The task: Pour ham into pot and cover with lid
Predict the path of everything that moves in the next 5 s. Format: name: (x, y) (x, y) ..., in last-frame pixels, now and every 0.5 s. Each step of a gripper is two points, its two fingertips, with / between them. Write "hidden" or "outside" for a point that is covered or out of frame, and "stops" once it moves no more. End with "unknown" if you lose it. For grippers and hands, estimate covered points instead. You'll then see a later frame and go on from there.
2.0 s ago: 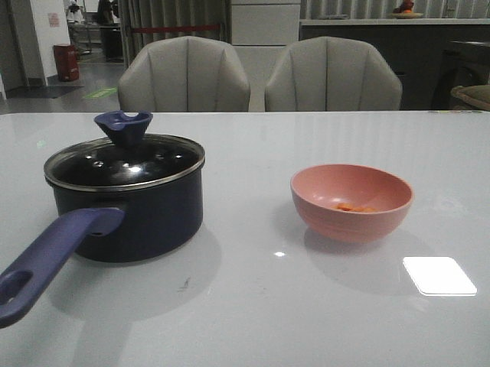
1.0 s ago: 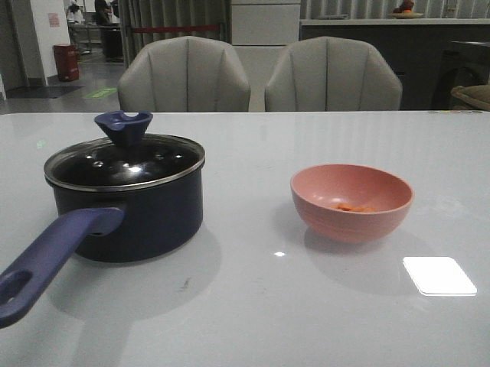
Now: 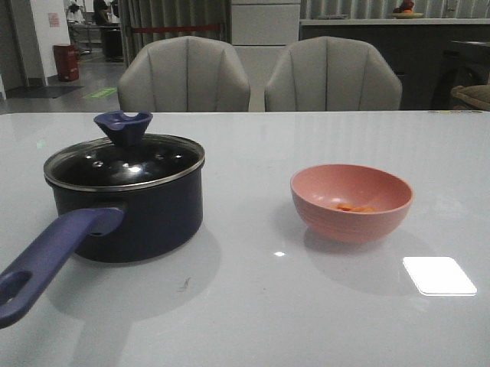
glass lid with blue knob: (124, 156) (124, 156) (124, 156) (124, 156) (124, 156) (124, 156) (124, 156) (125, 156) (125, 156) (127, 146) (56, 95)
left gripper: outside outside outside outside (47, 73)/(120, 73) (79, 77)/(152, 82) (90, 102)/(162, 111) (92, 124)/(160, 131) (93, 128)/(159, 134) (95, 117)/(159, 123) (25, 67)/(77, 70)

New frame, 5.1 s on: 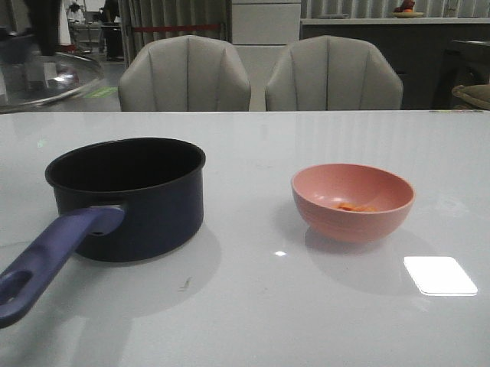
glass lid with blue knob: (31, 78) (2, 150) (4, 191) (6, 224) stops

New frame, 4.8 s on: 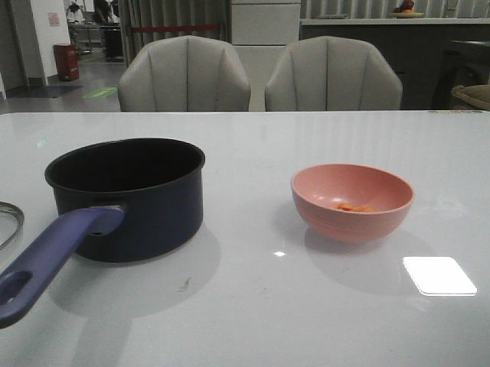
pink bowl: (352, 202) (352, 202) (352, 202) (352, 202) (351, 192) (285, 129) (211, 94) (140, 70) (115, 78) (103, 95) (104, 94)
orange ham slices: (354, 209) (354, 209) (354, 209) (354, 209) (351, 201) (283, 140) (212, 117) (144, 108) hidden hidden hidden
right gripper: outside outside (422, 147)/(475, 154) (393, 186)/(433, 190) (387, 188)/(410, 190) (322, 125)/(343, 125) (240, 95)/(260, 97) (159, 77)/(176, 84) (131, 88)/(150, 102) (120, 107)/(140, 130) (124, 102)/(145, 127)

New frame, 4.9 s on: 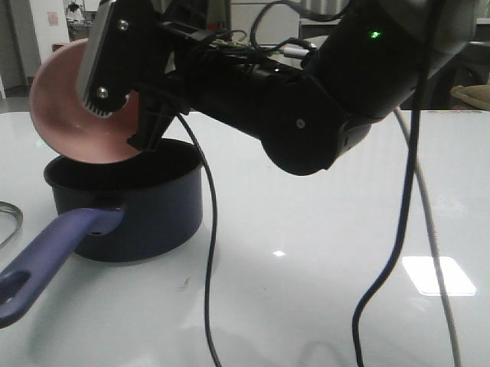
pink bowl: (96, 101) (129, 71) (173, 55) (277, 117) (380, 179) (407, 209) stops
right gripper: (112, 113)/(132, 142) (163, 69)/(187, 80) (221, 40)/(248, 37) (319, 106)/(345, 103) (416, 172)/(443, 169) (436, 181)/(468, 180) (440, 110)/(476, 113) outside outside outside outside

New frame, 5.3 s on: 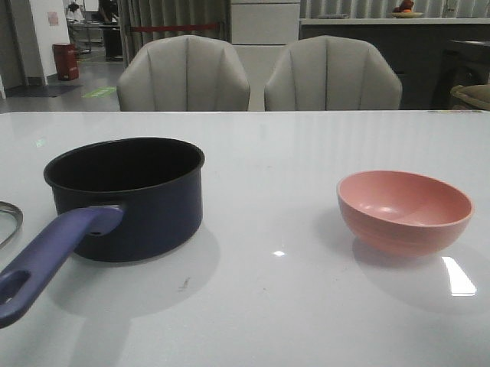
glass lid with blue knob: (6, 224) (6, 224) (6, 223) (6, 222) (8, 159) (63, 119) (110, 130) (122, 144) (122, 155) stops
left gripper: outside outside outside outside outside (70, 98)/(130, 105) (77, 105)/(136, 113) (89, 118)/(148, 128) (89, 130)/(152, 142) outside outside

